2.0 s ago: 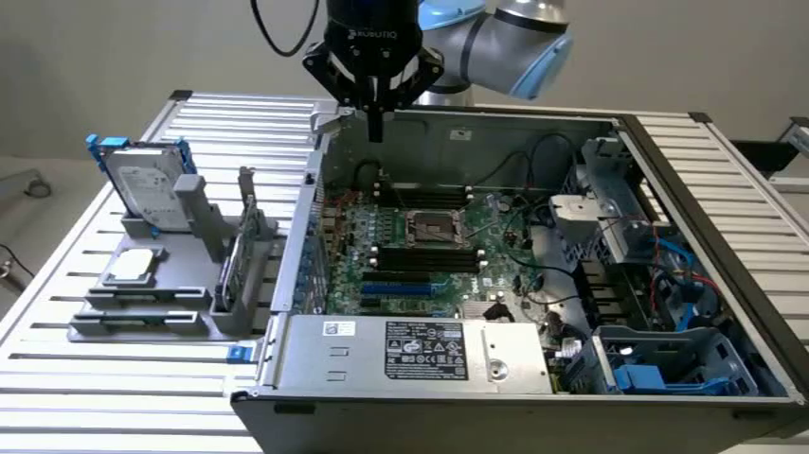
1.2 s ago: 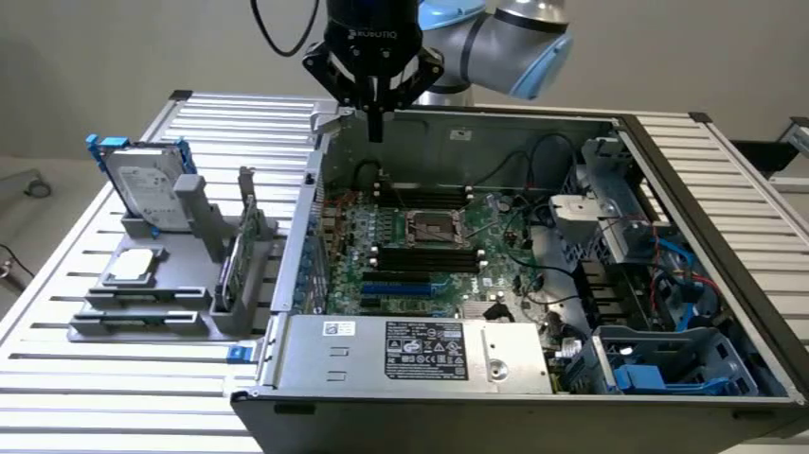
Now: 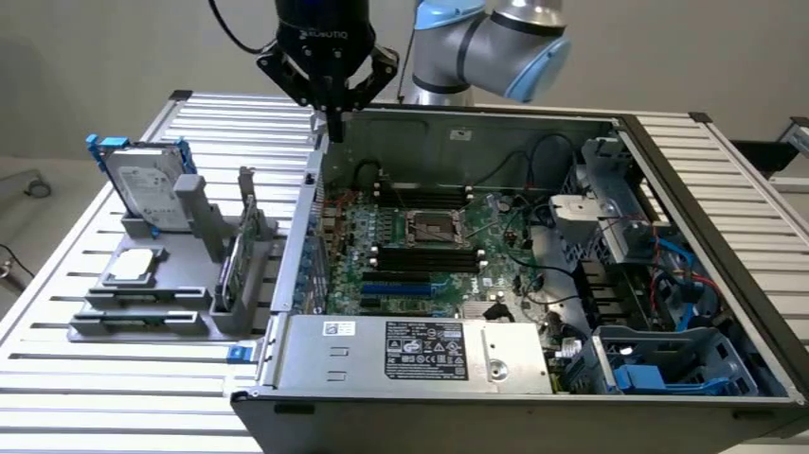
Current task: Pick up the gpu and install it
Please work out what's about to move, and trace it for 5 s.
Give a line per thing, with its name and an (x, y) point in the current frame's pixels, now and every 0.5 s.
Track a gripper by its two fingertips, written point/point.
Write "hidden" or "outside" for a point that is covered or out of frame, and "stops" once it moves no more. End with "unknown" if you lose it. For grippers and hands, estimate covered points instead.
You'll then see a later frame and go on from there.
gripper: (338, 137)/(337, 137) (317, 138)/(316, 138) (296, 140)/(295, 140) (275, 144)/(274, 144) (255, 148)/(254, 148) (235, 153)/(235, 153) (228, 155)/(228, 154) (228, 154)/(228, 154) (228, 154)/(228, 154) (234, 155)/(222, 154) (242, 155)/(213, 153)

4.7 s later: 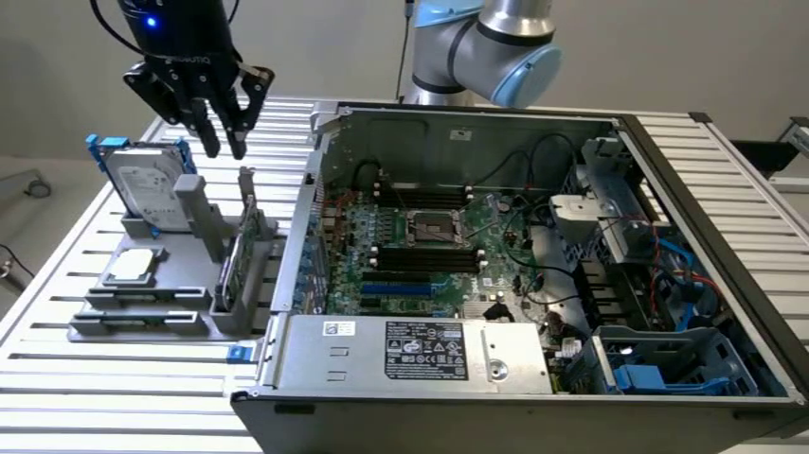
gripper: (238, 155)/(218, 154) (242, 155)/(212, 154) (238, 165)/(209, 163) (237, 177)/(207, 175) (236, 187)/(206, 186) (237, 195)/(207, 194) (238, 201)/(208, 201) (240, 207)/(210, 208) (240, 214)/(211, 215) (240, 222)/(211, 223) (242, 229)/(213, 230)

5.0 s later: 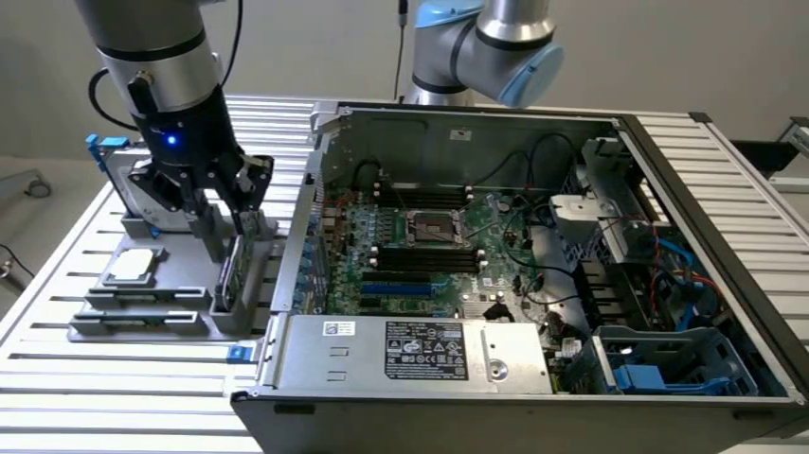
gripper: (242, 229)/(213, 230) (243, 234)/(215, 235) (244, 239)/(216, 240) (245, 244)/(217, 245) (247, 248)/(219, 249) (250, 250)/(223, 251) (250, 250)/(223, 251) (248, 251)/(226, 251) stops

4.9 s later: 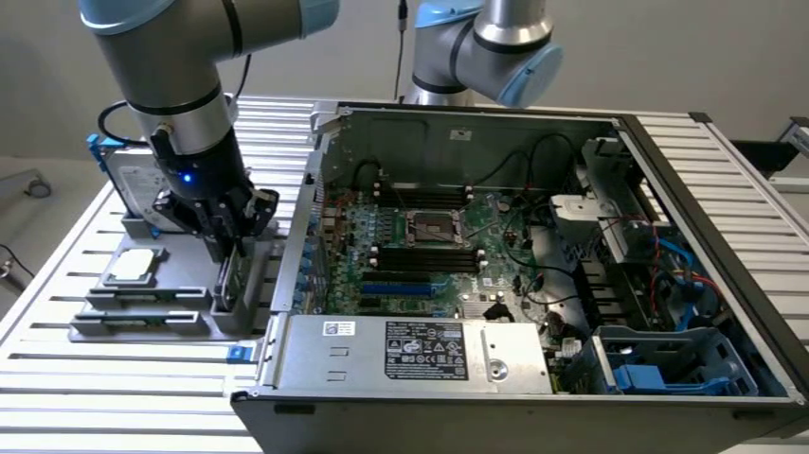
graphics card: (236, 255) (236, 254) (235, 253) (233, 246) (230, 236) (225, 222) (220, 208) (215, 193) (213, 180) (218, 168) (231, 159)
gripper: (244, 251)/(230, 251) (244, 251)/(230, 251) (243, 250)/(230, 250) (241, 242)/(227, 242) (237, 231)/(222, 231) (232, 218)/(217, 217) (227, 203)/(212, 203) (221, 188)/(205, 188) (218, 172)/(201, 172) (224, 155)/(208, 154) (238, 139)/(220, 138)

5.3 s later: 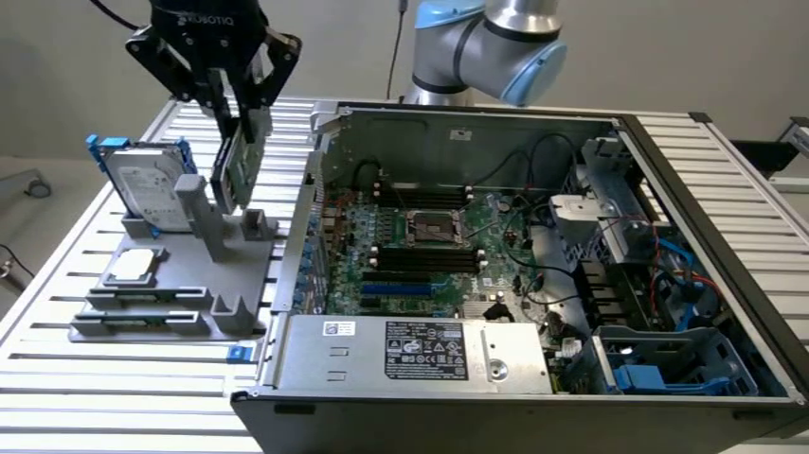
graphics card: (239, 154) (260, 154) (282, 155) (303, 156) (325, 158) (348, 162) (375, 171) (389, 179) (400, 186) (414, 193) (431, 200)
gripper: (249, 137)/(231, 136) (271, 138)/(253, 137) (293, 138)/(276, 137) (315, 139)/(298, 138) (337, 140)/(319, 139) (360, 145)/(343, 145) (383, 153)/(366, 152) (398, 161)/(382, 160) (408, 168)/(391, 167) (418, 175)/(402, 174) (434, 182)/(419, 181)

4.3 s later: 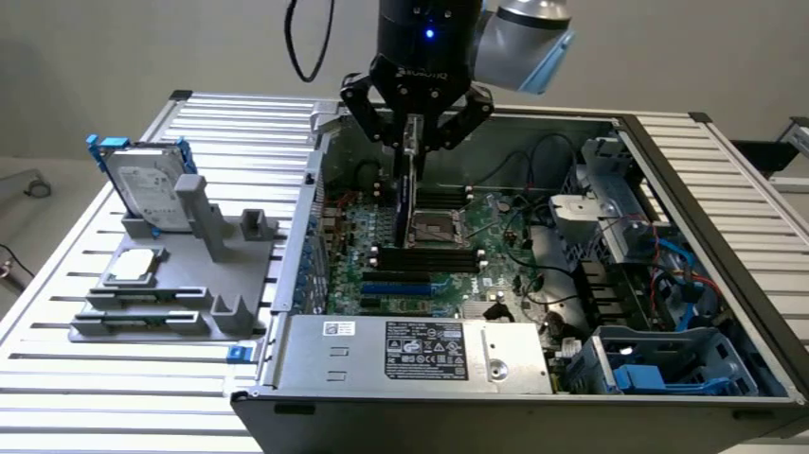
graphics card: (407, 190) (424, 197) (438, 204) (441, 206) (441, 207) stops
gripper: (414, 172)/(398, 171) (427, 179)/(412, 178) (445, 186)/(430, 185) (448, 188)/(432, 187) stops

